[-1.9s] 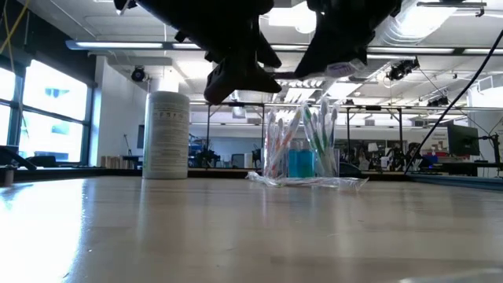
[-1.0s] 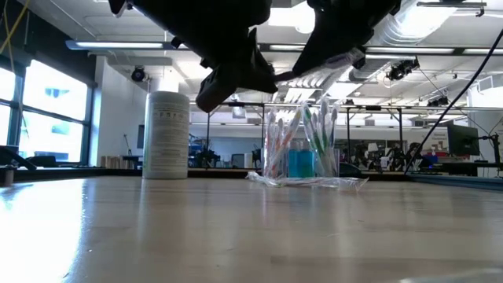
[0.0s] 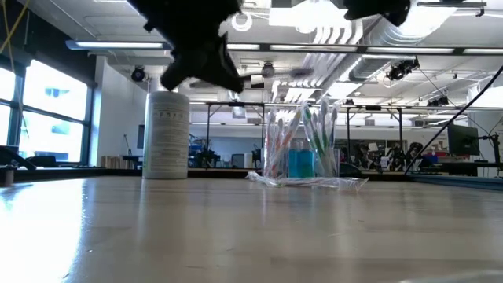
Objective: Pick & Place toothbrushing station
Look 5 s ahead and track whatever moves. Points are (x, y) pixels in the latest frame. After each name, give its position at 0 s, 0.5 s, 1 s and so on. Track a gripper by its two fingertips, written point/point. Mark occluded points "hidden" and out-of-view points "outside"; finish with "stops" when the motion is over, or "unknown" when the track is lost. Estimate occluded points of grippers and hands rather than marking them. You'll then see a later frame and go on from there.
purple wrapped toothbrush: (251, 79) (251, 63) (251, 47) (255, 28) (259, 15) (264, 16) (268, 19) (273, 22) (280, 31) (287, 43) (288, 51)
robot's left gripper: (244, 87)/(243, 89) (263, 52)/(263, 52) (260, 54)/(259, 53) outside outside outside outside (290, 5)/(286, 0) (297, 14)/outside (302, 15)/outside (302, 8)/(298, 1)
robot's right gripper: (347, 9)/(347, 20) (368, 35)/(368, 41) (345, 45)/(347, 50) outside outside outside outside outside (281, 4)/(281, 6) (285, 26)/(285, 27) (286, 32)/(286, 33)

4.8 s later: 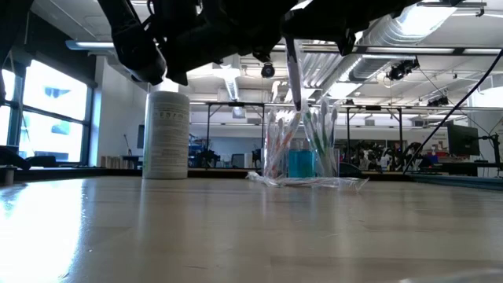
purple wrapped toothbrush: (292, 50) (283, 53) (275, 56) (255, 70) (254, 96) (267, 104) (271, 117) (270, 130) stops
robot's left gripper: (303, 11)/outside (301, 9)/(300, 8) (300, 10)/(300, 9) (269, 53)/(269, 53) (267, 78)/(267, 78) (277, 77)/(277, 77) (279, 99)/(279, 99) (278, 113)/(278, 112) (282, 112)/(282, 111) stops
robot's right gripper: (286, 32)/(286, 33) (286, 34)/(287, 35) (292, 37)/(295, 49) (314, 62)/(319, 74) (317, 61)/(322, 72) (319, 63)/(324, 73) (322, 68)/(327, 77) stops

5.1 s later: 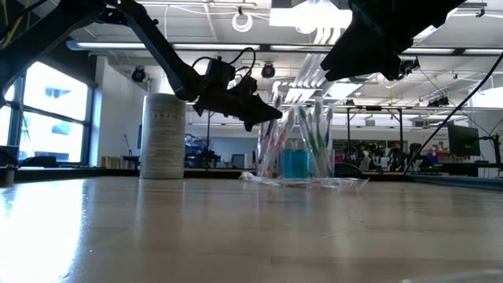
robot's left gripper: (282, 115)/(282, 115) (279, 125)/(279, 125) (279, 126)/(279, 124) (279, 128)/(279, 125) (277, 133)/(278, 124) (274, 124)/(276, 115) (263, 117)/(266, 112) (225, 124)/(222, 118) (246, 140)/(237, 139) (251, 163)/(247, 166) (257, 170)/(254, 172)
robot's right gripper: (324, 70)/(328, 79) (324, 70)/(328, 79) (324, 70)/(328, 79) (325, 71)/(329, 80) (325, 75)/(329, 83) (330, 80)/(333, 88) (333, 87)/(337, 92) (338, 94)/(342, 99) (349, 119)/(352, 122) (345, 114)/(349, 119) (344, 112)/(348, 117)

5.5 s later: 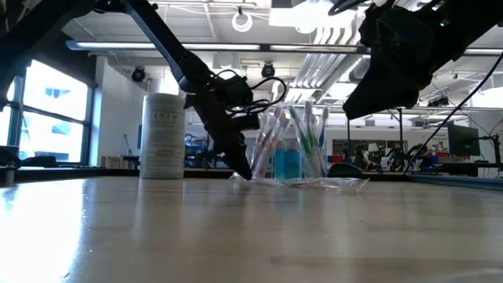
green wrapped toothbrush: (270, 181) (269, 182) (254, 180) (240, 178) (232, 158) (245, 94) (259, 71) (268, 77) (294, 80) (308, 80) (306, 79)
robot's left gripper: (250, 177)/(248, 179) (240, 185)/(239, 188) (221, 189)/(219, 192) (207, 194)/(207, 194) (207, 156)/(207, 156) (222, 79)/(222, 79) (239, 53)/(239, 53) (246, 58)/(246, 58) (261, 65)/(261, 65) (277, 60)/(277, 60) (278, 59)/(278, 59)
robot's right gripper: (346, 111)/(349, 117) (346, 108)/(349, 114) (349, 110)/(352, 116) (351, 108)/(354, 114) (353, 110)/(355, 116) (335, 101)/(340, 111) (313, 52)/(311, 69) (312, 45)/(308, 76) (297, 64)/(299, 92) (294, 79)/(297, 101) (297, 92)/(297, 94)

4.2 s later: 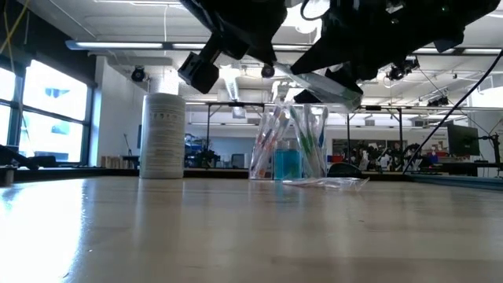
green wrapped toothbrush: (309, 80) (307, 79) (305, 79) (313, 86) (321, 57) (321, 50) (321, 42) stops
robot's left gripper: (273, 61)/(273, 61) (277, 60)/(277, 60) (285, 57)/(282, 61) (271, 13)/(260, 45) (259, 50)/(256, 51) (281, 25)/(283, 6) (293, 27)/(296, 6) (294, 25)/(299, 4) (302, 23)/(307, 2) (305, 26)/(310, 9) (307, 18)/(307, 17)
robot's right gripper: (294, 73)/(297, 100) (296, 85)/(297, 95) (297, 91)/(297, 93) (305, 100)/(305, 102) (312, 72)/(312, 73) (310, 56)/(310, 57) stops

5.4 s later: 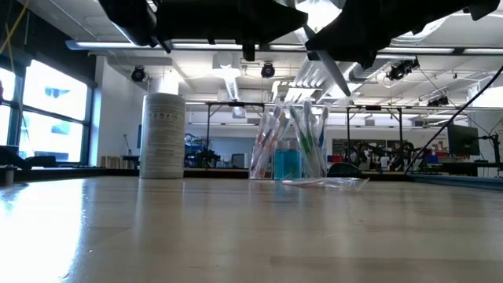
green wrapped toothbrush: (317, 47) (284, 53) (243, 107) (254, 113) (257, 130) (257, 140) (257, 141) (258, 141) (261, 134) stops
robot's left gripper: (308, 18)/(308, 18) (285, 33)/(285, 32) (244, 93)/(244, 93) (259, 92)/(259, 92) (258, 119)/(258, 119) (259, 129)/(262, 128) (256, 130)/(264, 126) (258, 117)/(267, 112) (267, 93)/(276, 88) (255, 94)/(262, 88) (260, 84)/(257, 80)
robot's right gripper: (307, 49)/(309, 57) (330, 47)/(333, 59) (331, 47)/(335, 59) (331, 47)/(335, 60) (332, 47)/(336, 60) (332, 47)/(336, 60) (332, 48)/(336, 61) (326, 91)/(332, 97) (320, 152)/(332, 153) (314, 192)/(326, 191) (324, 194)/(326, 194)

